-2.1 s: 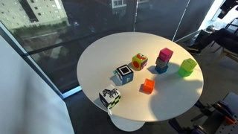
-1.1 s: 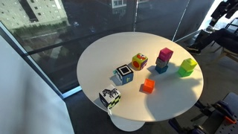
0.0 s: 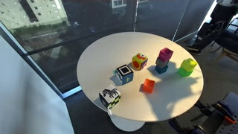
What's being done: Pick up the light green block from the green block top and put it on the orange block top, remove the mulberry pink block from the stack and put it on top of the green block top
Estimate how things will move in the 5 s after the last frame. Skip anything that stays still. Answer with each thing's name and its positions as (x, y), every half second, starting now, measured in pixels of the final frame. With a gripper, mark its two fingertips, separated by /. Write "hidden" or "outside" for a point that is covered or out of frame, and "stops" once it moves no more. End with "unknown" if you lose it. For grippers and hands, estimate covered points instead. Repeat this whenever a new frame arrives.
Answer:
light green block: (189, 65) (189, 65) (189, 65) (189, 65) (189, 65) (188, 65) (188, 66) (184, 66) (179, 66) (176, 66) (175, 65)
gripper: (212, 40)/(199, 44) (207, 48)/(195, 52) (200, 55)/(189, 59) (196, 58)/(186, 63) (195, 60)/(186, 65) (191, 63)/(185, 66) (190, 64)/(185, 67) (187, 61)/(183, 66) (181, 62)/(178, 68) (176, 62)/(175, 67) (176, 61)/(175, 67)

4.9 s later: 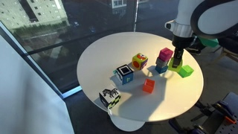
light green block: (175, 65) (175, 66) (171, 73) (166, 77) (162, 78) (159, 80) (156, 81) (156, 81) (160, 88) (161, 90) (161, 90)
gripper: (176, 61)/(175, 67) (176, 62)/(175, 68) (171, 69)/(170, 75) (166, 72)/(165, 79) (160, 74)/(159, 80) (157, 74)/(156, 81) (156, 76)/(155, 83) (156, 76)/(155, 83) (156, 72)/(154, 85) stops

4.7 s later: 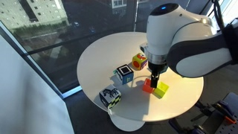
light green block: (161, 90) (161, 90) (161, 90) (161, 90) (161, 90) (161, 90) (162, 88) (163, 85) (165, 82) (160, 78) (154, 79)
gripper: (156, 73)/(154, 86) (157, 73)/(154, 86) (159, 76)/(156, 88) (162, 80)/(158, 93) (164, 81)/(160, 93) (164, 81)/(160, 92) (164, 83)/(161, 90) (167, 82)/(164, 89) (167, 77)/(165, 84) (162, 72)/(159, 79) (156, 73)/(153, 80)

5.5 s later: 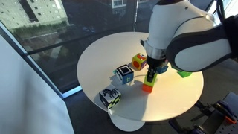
gripper: (152, 74)/(150, 81) (152, 72)/(150, 83) (152, 70)/(149, 83) (154, 65)/(150, 77) (162, 58)/(155, 70) (175, 50)/(166, 60) (182, 45)/(172, 53) (182, 43)/(171, 49) (178, 44)/(167, 49) (178, 44)/(167, 49) (177, 47)/(166, 51)

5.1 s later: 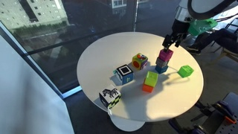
mulberry pink block: (166, 54) (166, 54) (166, 54) (166, 54) (166, 55) (166, 55) (167, 55) (173, 56) (182, 58) (189, 58) (191, 58)
gripper: (176, 47)/(166, 52) (174, 48)/(164, 53) (173, 48)/(163, 54) (173, 49)/(163, 54) (173, 50)/(163, 56) (170, 54)/(164, 57) (170, 53)/(165, 56) (178, 55)/(172, 58) (187, 56)/(180, 60) (194, 57)/(188, 60) (195, 57)/(189, 60)

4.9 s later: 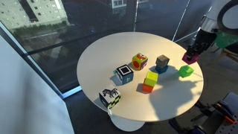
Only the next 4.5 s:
mulberry pink block: (191, 58) (192, 59) (192, 61) (191, 63) (190, 64) stops
gripper: (195, 57)/(189, 60) (197, 59)/(190, 61) (197, 62)/(190, 64) (196, 63)/(190, 65) (194, 64)/(188, 66) (193, 65)/(187, 67) (193, 64)/(187, 67) (196, 63)/(185, 67) (194, 62)/(183, 66) (190, 59)/(180, 65)

